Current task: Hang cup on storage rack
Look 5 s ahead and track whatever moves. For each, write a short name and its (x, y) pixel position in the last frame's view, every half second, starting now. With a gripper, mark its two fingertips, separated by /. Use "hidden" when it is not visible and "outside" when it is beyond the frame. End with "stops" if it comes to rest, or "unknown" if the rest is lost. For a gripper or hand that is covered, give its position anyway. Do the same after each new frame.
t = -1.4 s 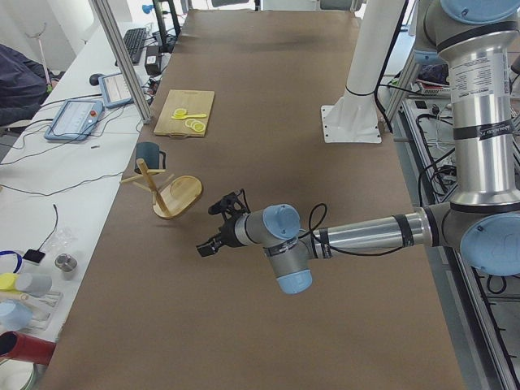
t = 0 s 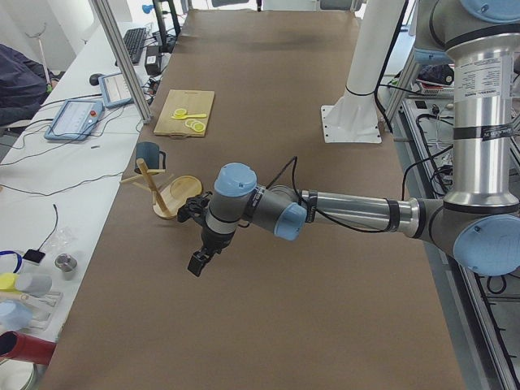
robot's left gripper: (196, 273)/(216, 253) (225, 288)/(237, 262) (238, 294)/(245, 266) (245, 289)/(249, 261) (244, 295)/(248, 266) (244, 292)/(248, 263) (249, 289)/(253, 260) (249, 289)/(254, 260) (247, 287)/(252, 258) stops
robot's right gripper: (259, 12)/(258, 5) (260, 12)/(259, 5) (260, 13)/(259, 5) (260, 13)/(260, 5) (261, 13)/(260, 6) (263, 16)/(262, 10) (264, 16)/(264, 10) stops

